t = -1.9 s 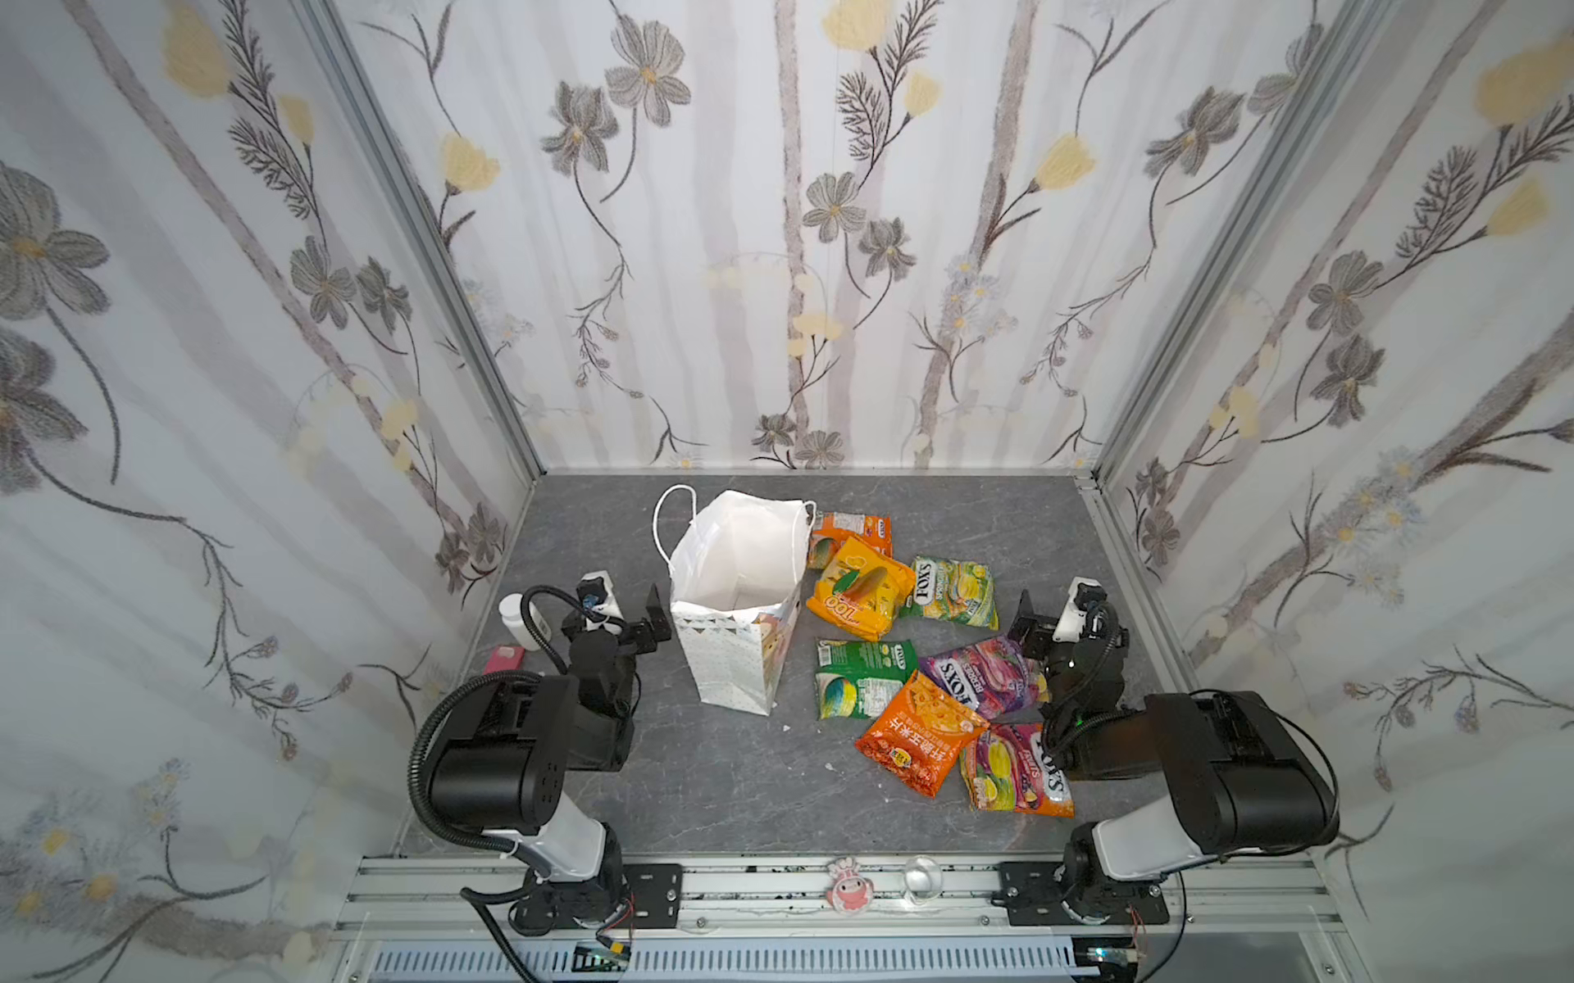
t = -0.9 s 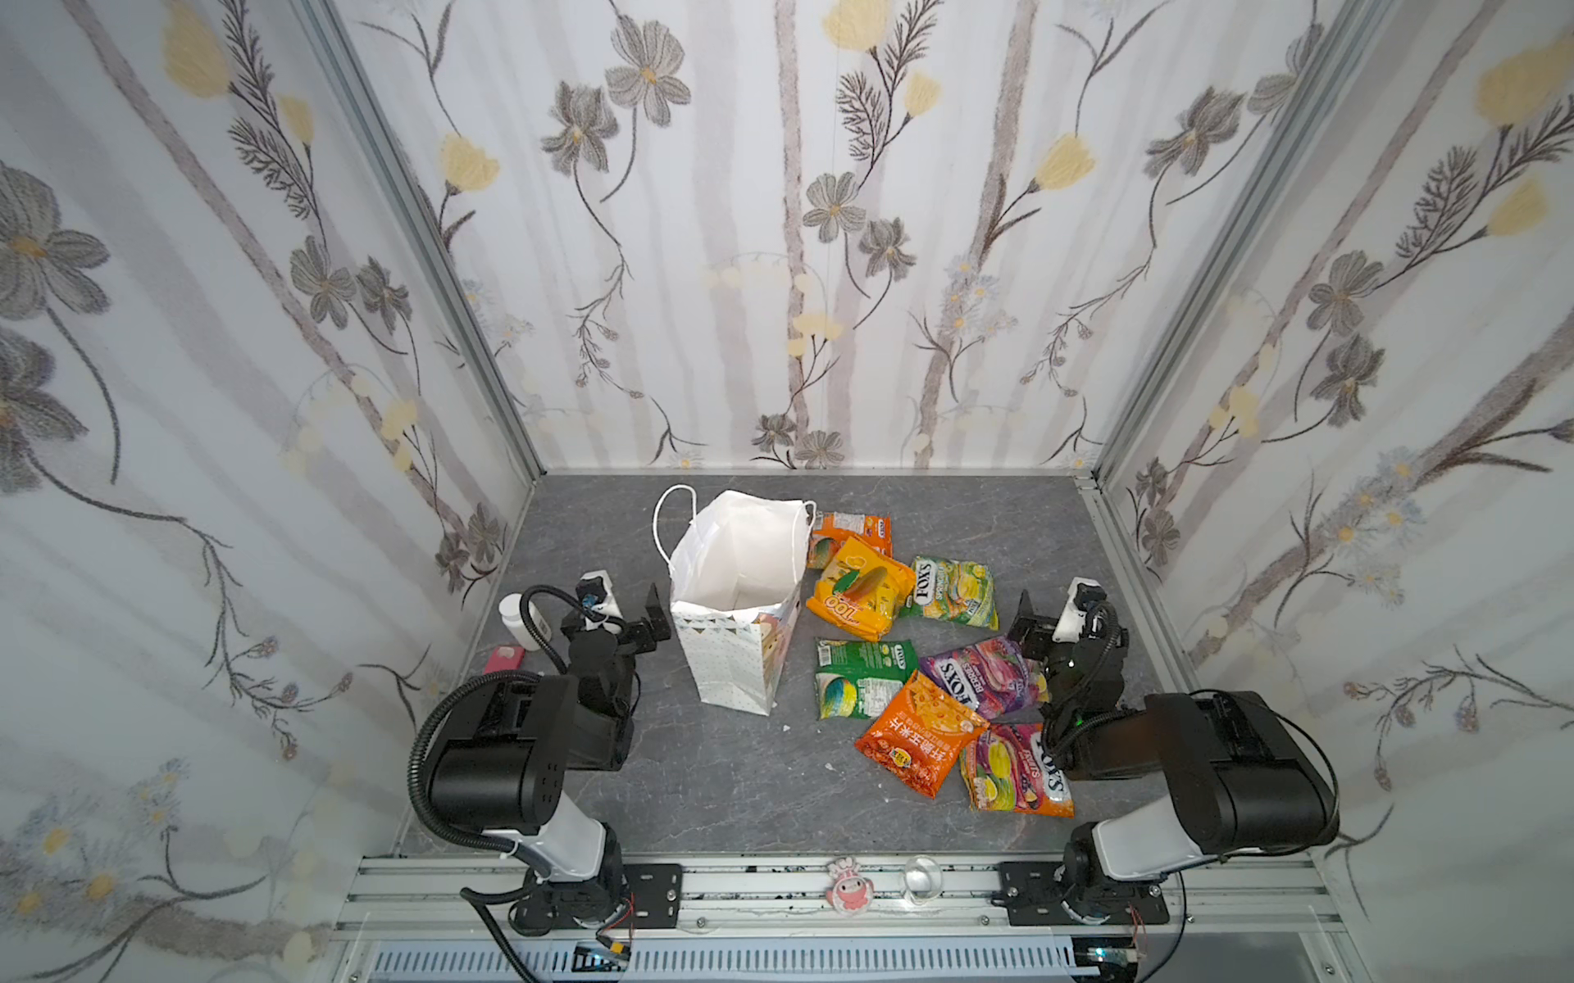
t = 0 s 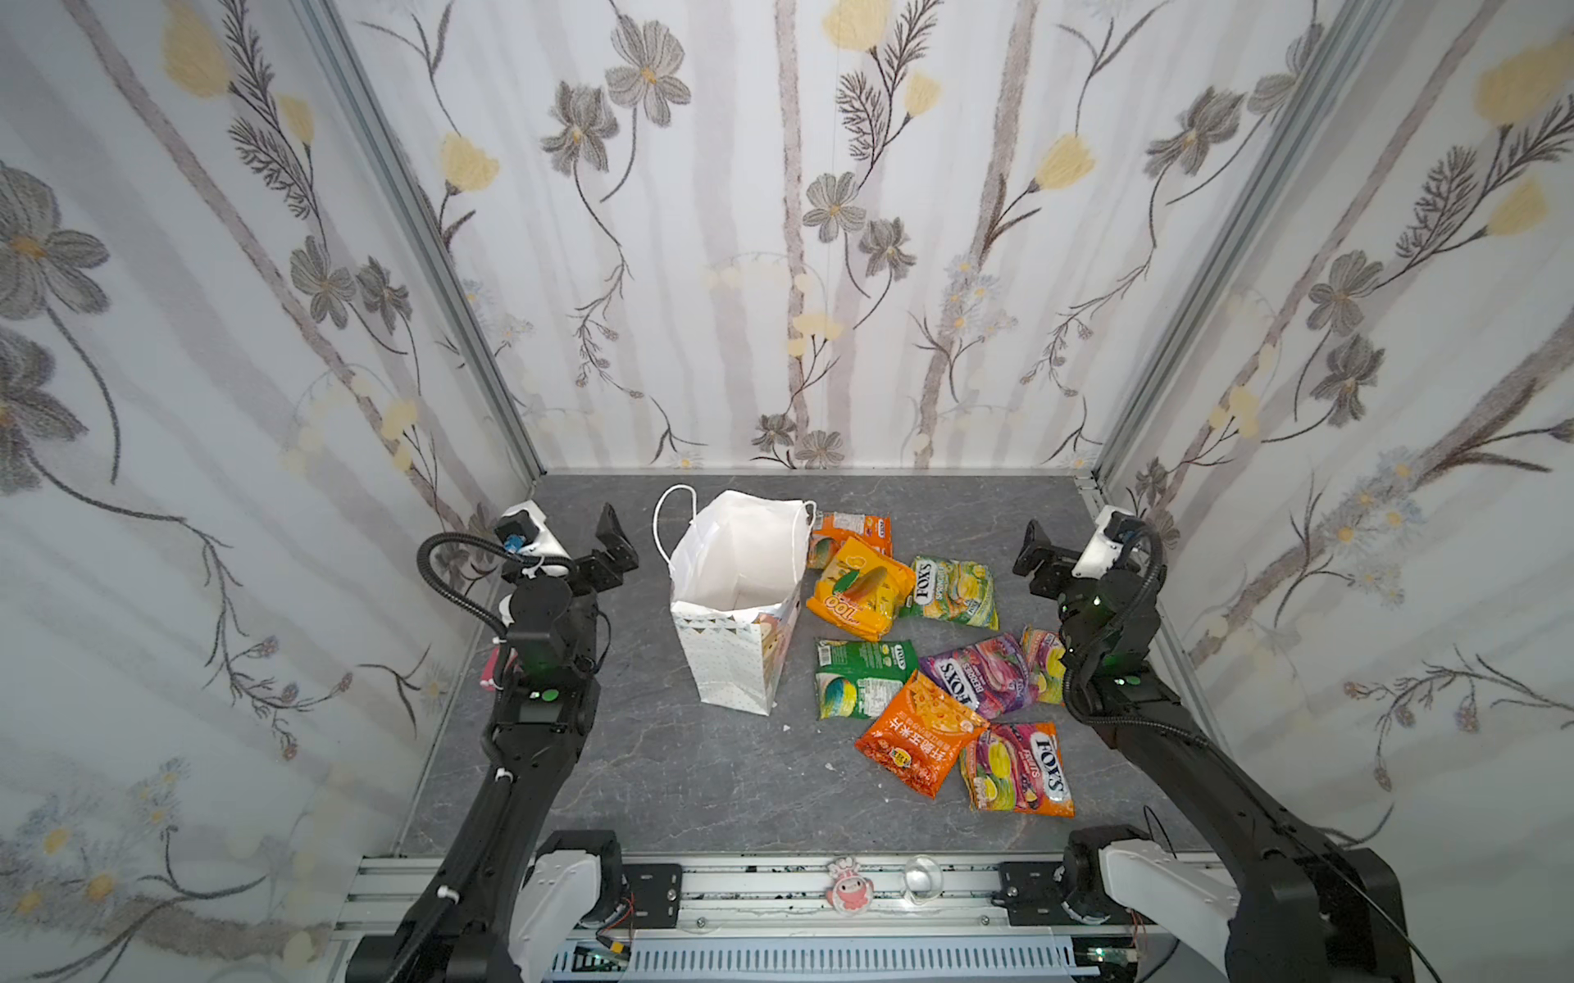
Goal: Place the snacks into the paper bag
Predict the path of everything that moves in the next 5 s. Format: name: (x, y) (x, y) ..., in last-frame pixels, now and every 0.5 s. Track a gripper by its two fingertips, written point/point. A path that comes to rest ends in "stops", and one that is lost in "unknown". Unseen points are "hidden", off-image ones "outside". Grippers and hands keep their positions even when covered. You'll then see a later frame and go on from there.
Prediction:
robot's left gripper: (535, 533)/(602, 508) (571, 540)/(641, 524) (615, 558)/(677, 553) (650, 544)/(707, 546) (648, 554)/(706, 555) (648, 562)/(705, 561) (638, 519)/(699, 519) (644, 541)/(704, 542) (644, 551)/(705, 551) (633, 553)/(696, 551) (627, 554)/(691, 551)
robot's right gripper: (1030, 523)/(1093, 538) (917, 549)/(974, 552) (896, 609)/(952, 598) (872, 629)/(917, 621) (876, 620)/(912, 619) (875, 620)/(902, 623) (887, 616)/(891, 617) (895, 612)/(895, 612) (905, 595)/(905, 595) (905, 592)/(906, 592) (913, 578)/(913, 578)

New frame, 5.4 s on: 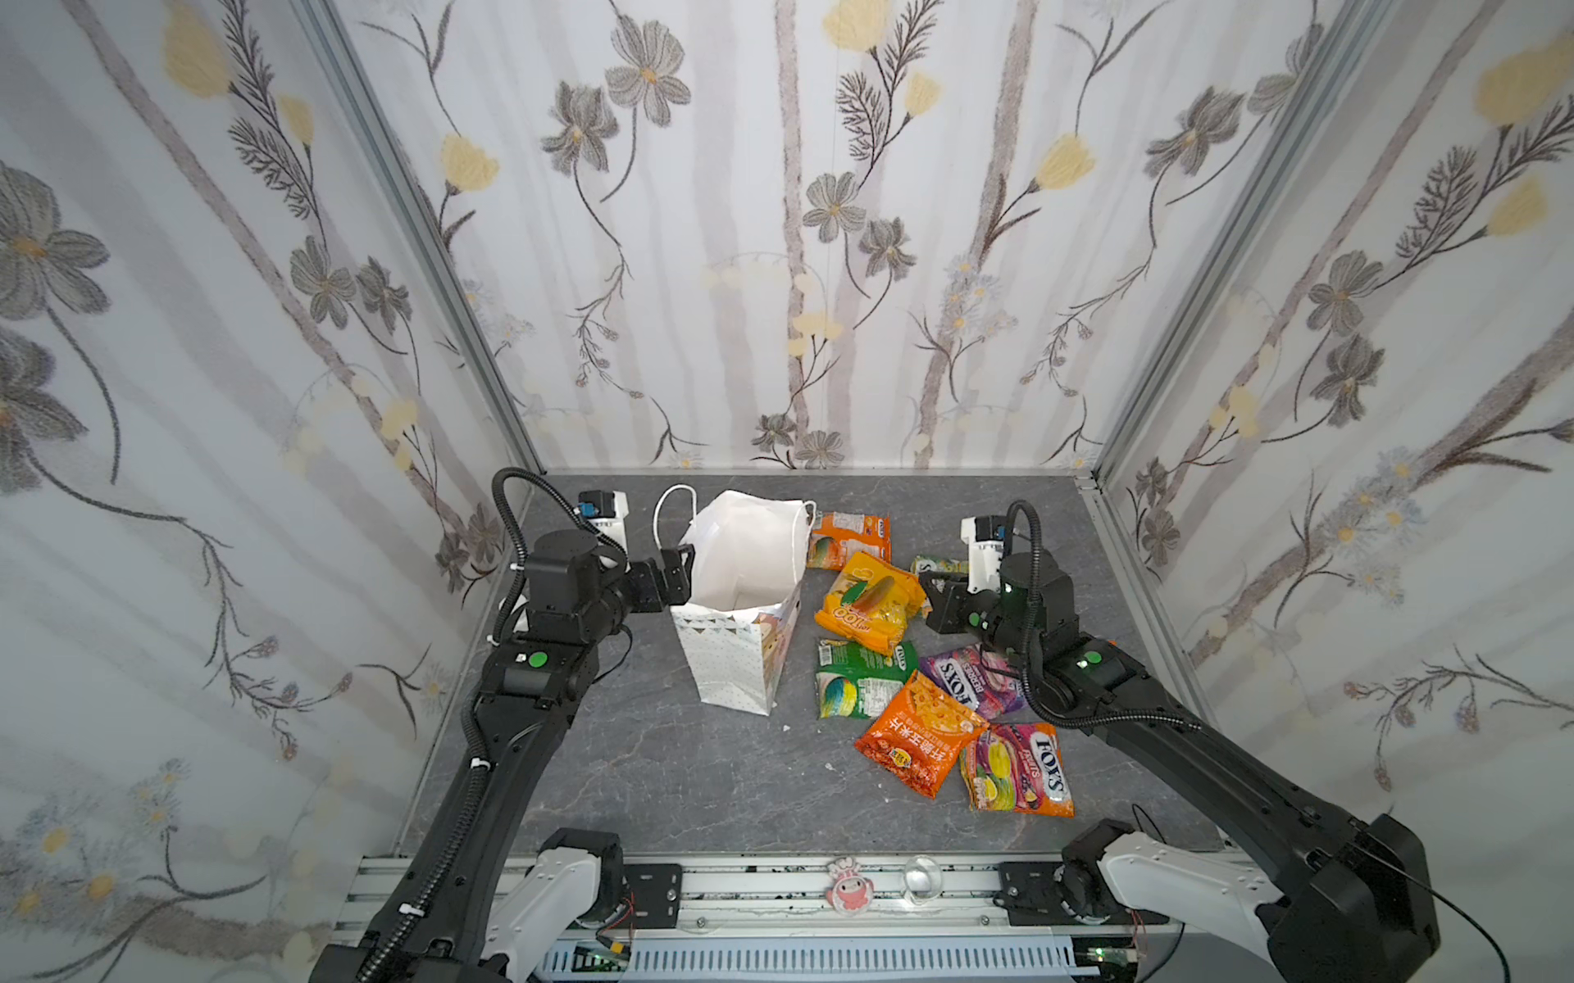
yellow snack pouch: (868, 602) (868, 602) (868, 602) (870, 603) (879, 605) (889, 607) (906, 606) (909, 587) (913, 569) (910, 597) (949, 686)
robot's right gripper: (920, 577)/(921, 577) (906, 587)/(931, 589) (881, 612)/(916, 616) (878, 620)/(909, 625) (896, 617)/(898, 617) (908, 612)/(909, 612) (918, 601)/(919, 601) (929, 583)/(930, 584) (925, 562)/(926, 562) (924, 524)/(925, 523) (903, 487)/(904, 487)

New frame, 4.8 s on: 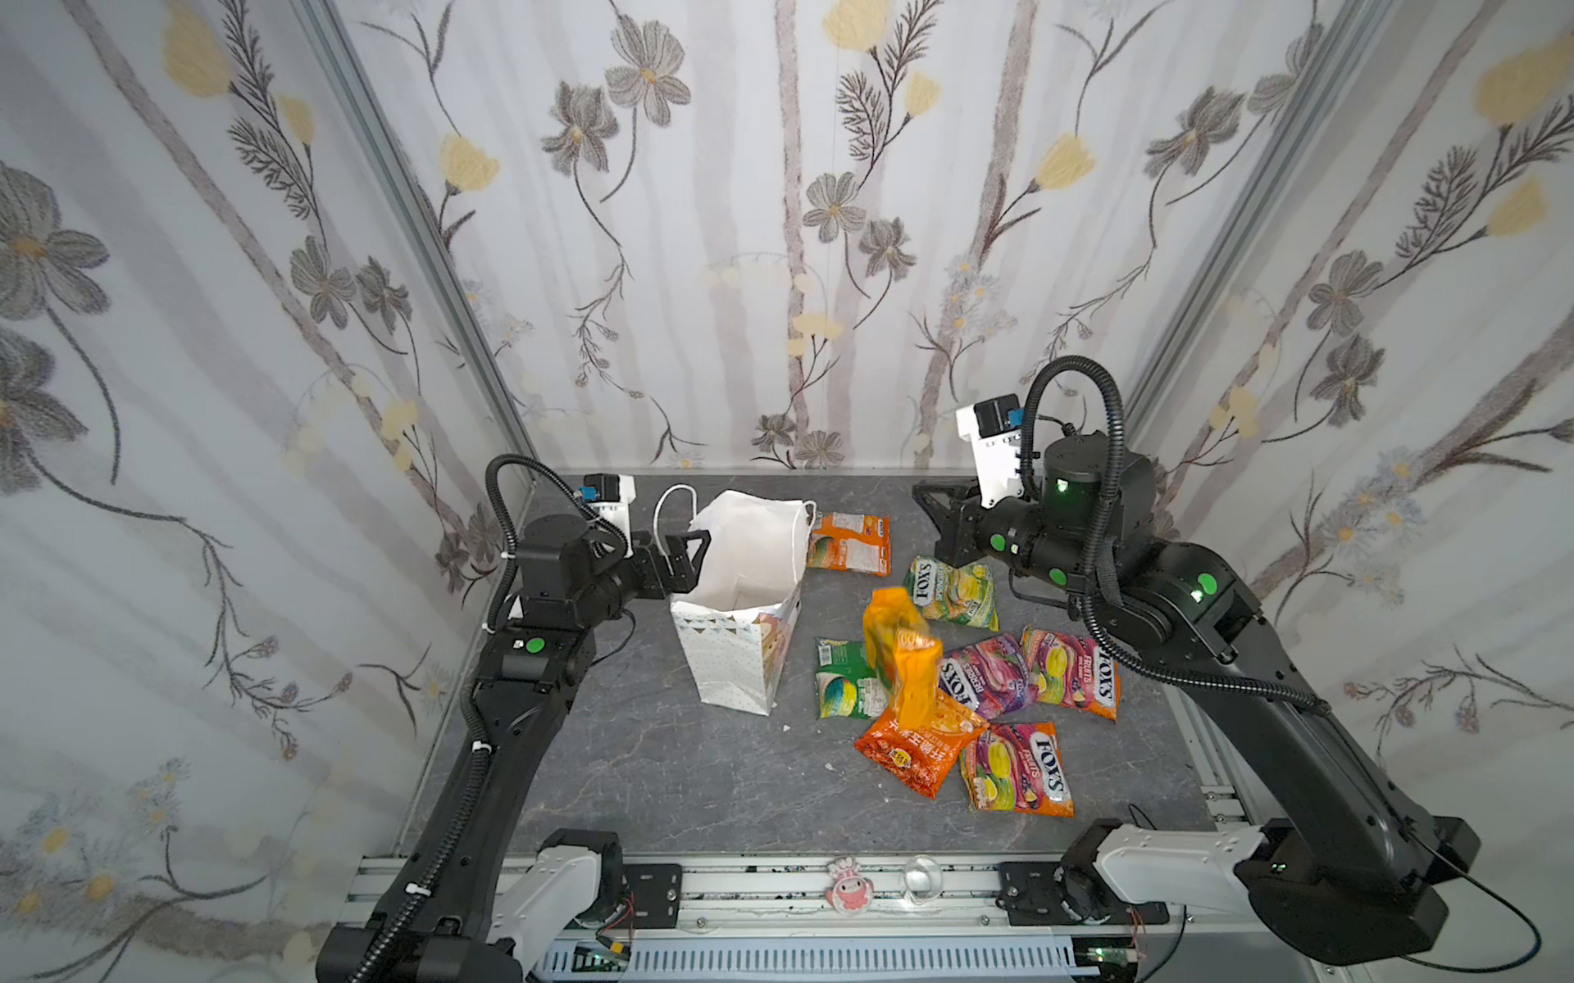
yellow snack pouch: (903, 656) (955, 693) (951, 694) (945, 690) (939, 687) (934, 684) (928, 680) (927, 679) (933, 667) (928, 622) (885, 582)
robot's right gripper: (914, 490)/(916, 490) (935, 577)/(960, 572) (951, 701)/(998, 697) (964, 712)/(1016, 720) (950, 720)/(991, 724) (930, 742)/(963, 743) (930, 732)/(954, 731) (936, 712)/(938, 712) (934, 660)/(935, 660) (925, 600)/(926, 600) (894, 571)/(895, 571)

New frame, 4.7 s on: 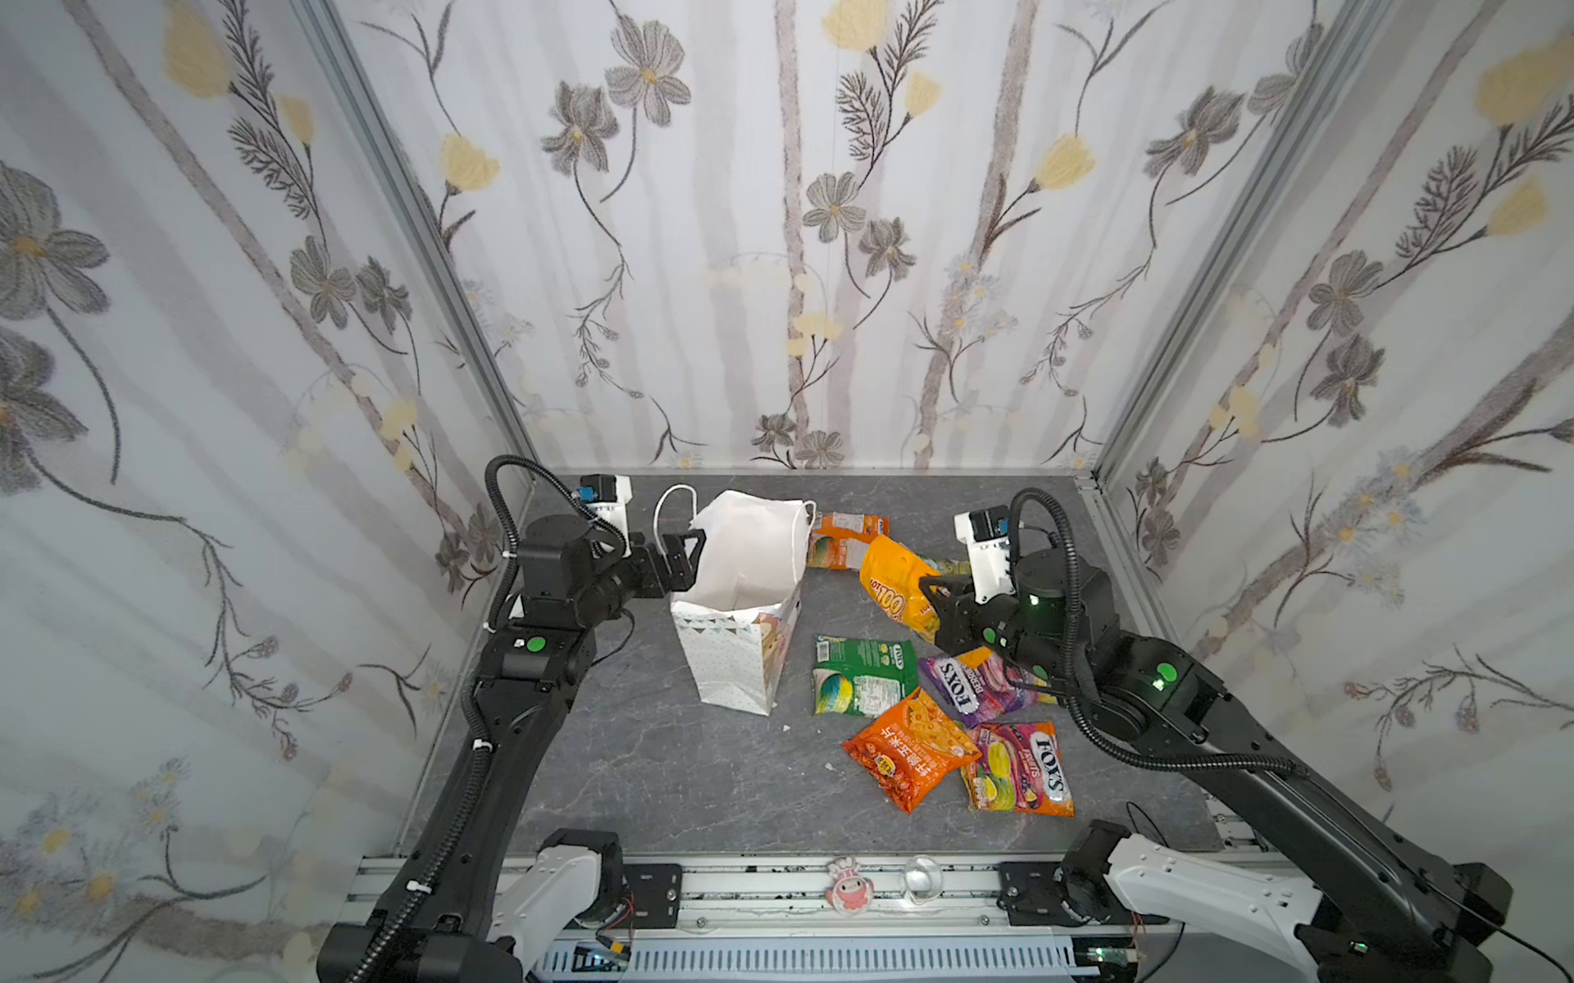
yellow snack pouch: (920, 597) (867, 569) (835, 528) (777, 516) (746, 512) (743, 506) (741, 505) (737, 503) (735, 504) (741, 514) (743, 543)
robot's left gripper: (643, 537)/(701, 534) (644, 536)/(702, 534) (647, 537)/(705, 535) (653, 539)/(709, 538) (661, 541)/(716, 540) (669, 544)/(717, 543) (675, 549)/(719, 547) (672, 547)/(712, 545) (655, 540)/(691, 537) stops
robot's right gripper: (921, 582)/(922, 581) (879, 551)/(879, 550) (857, 507)/(858, 506) (795, 491)/(796, 490) (753, 479)/(754, 478) (736, 471)/(737, 470) (738, 478)/(739, 478) (722, 473)/(723, 472) (735, 479)/(736, 479) (726, 477)/(727, 476) (729, 514)/(731, 513)

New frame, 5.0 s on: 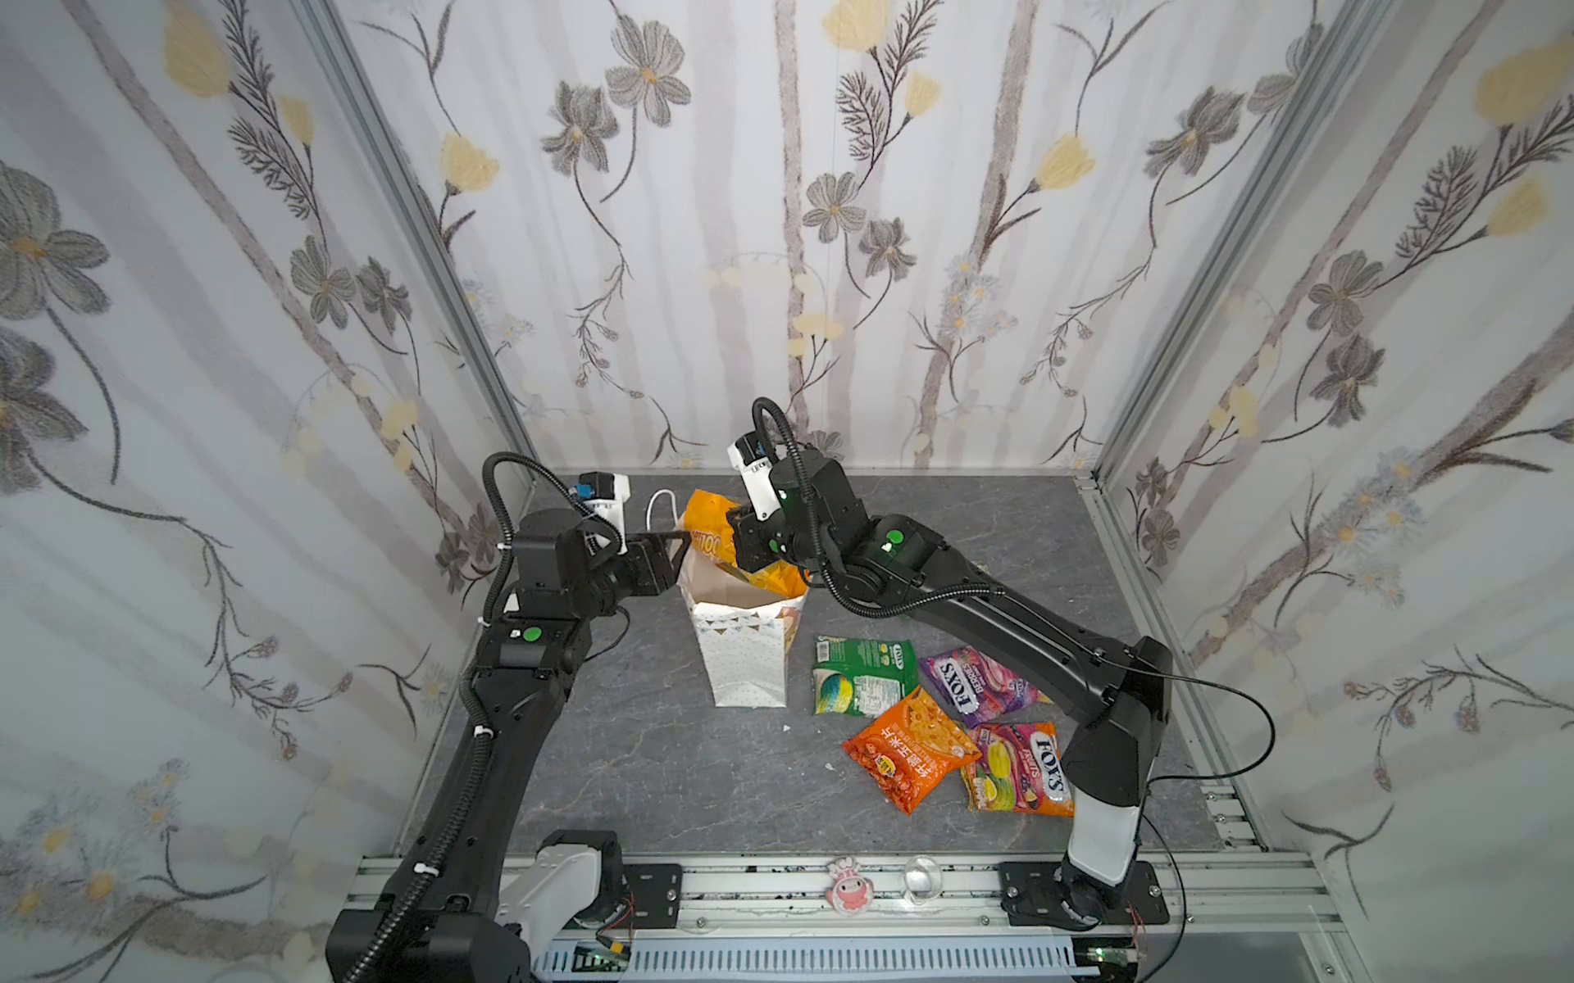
yellow snack pouch: (743, 543) (738, 564) (733, 585) (730, 597) stops
robot's left gripper: (657, 538)/(688, 536) (657, 537)/(688, 535) (654, 537)/(685, 535) (653, 537)/(685, 535) (651, 516)/(687, 516) (637, 499)/(685, 498) (639, 511)/(686, 511) stops
robot's right gripper: (729, 514)/(731, 513) (736, 520)/(737, 519) (725, 511)/(739, 504) (712, 502)/(734, 491) (834, 579)/(859, 567) (873, 624)/(908, 613) (884, 718)/(919, 705) (925, 750)/(960, 753) (940, 755)/(975, 768) stops

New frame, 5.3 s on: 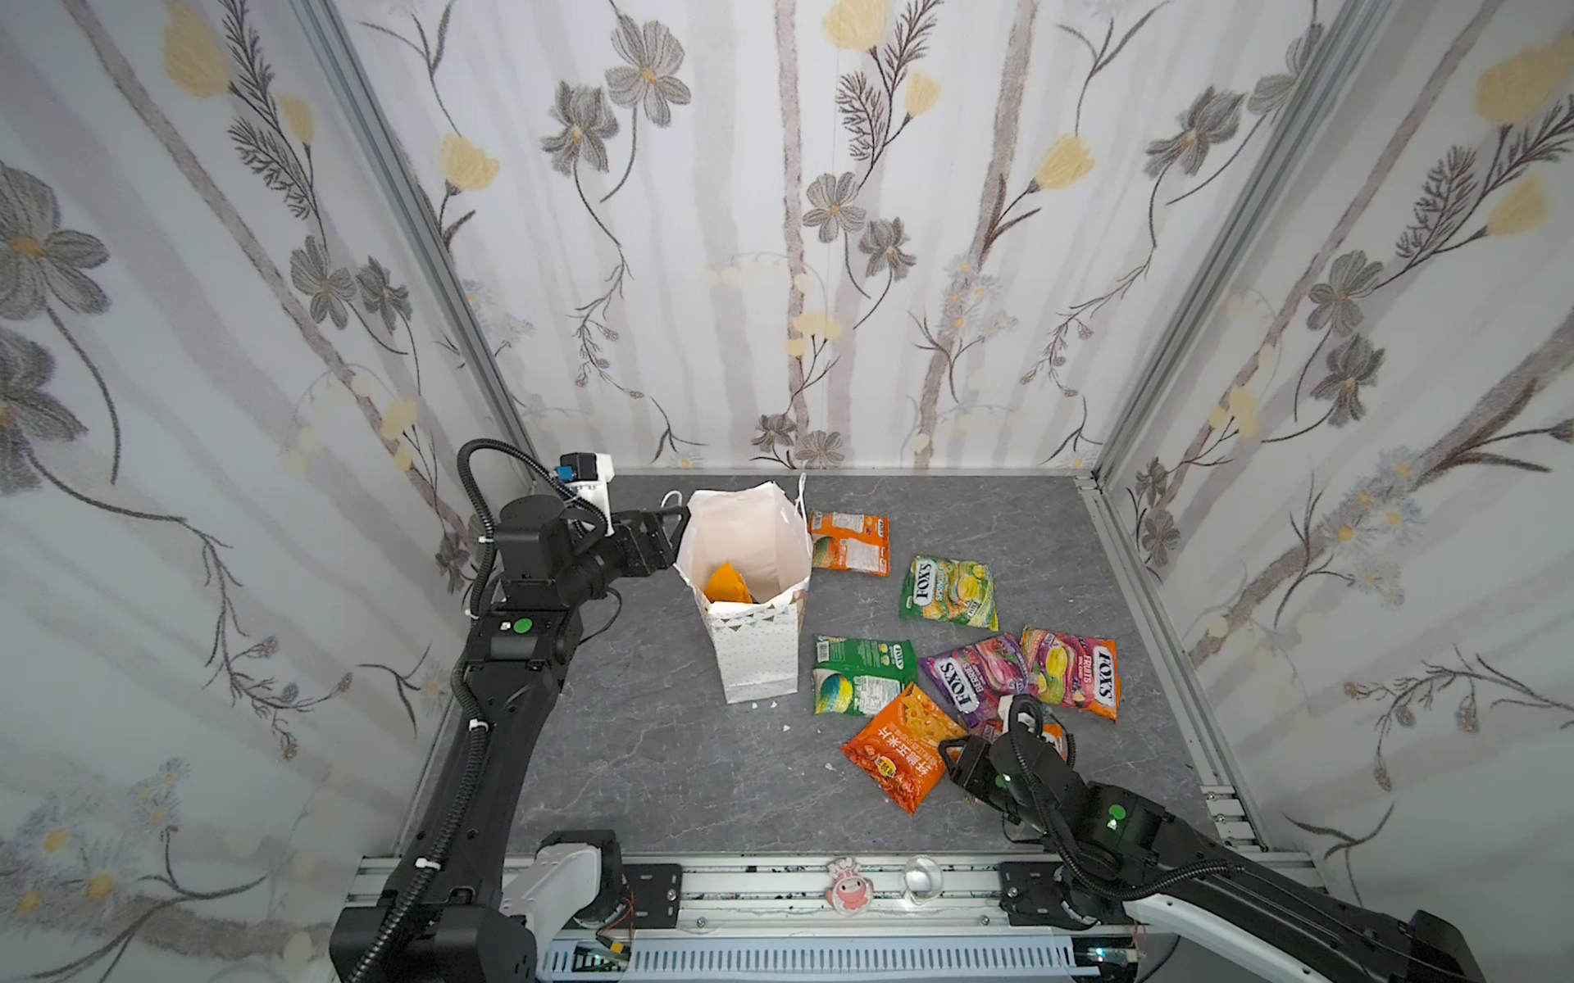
orange corn chips packet: (908, 747) (912, 752) (917, 693) (917, 668) (903, 632) (880, 607) (857, 582) (827, 556) (775, 529) (758, 535) (751, 540)
robot's right gripper: (941, 748)/(963, 762) (950, 740)/(950, 740) (952, 681)/(953, 682) (950, 652)/(951, 652) (934, 607)/(935, 607) (915, 576)/(916, 576) (910, 553)/(911, 553) (853, 522)/(855, 521) (804, 490)/(805, 490) (776, 494)/(777, 494) (769, 499)/(770, 498)

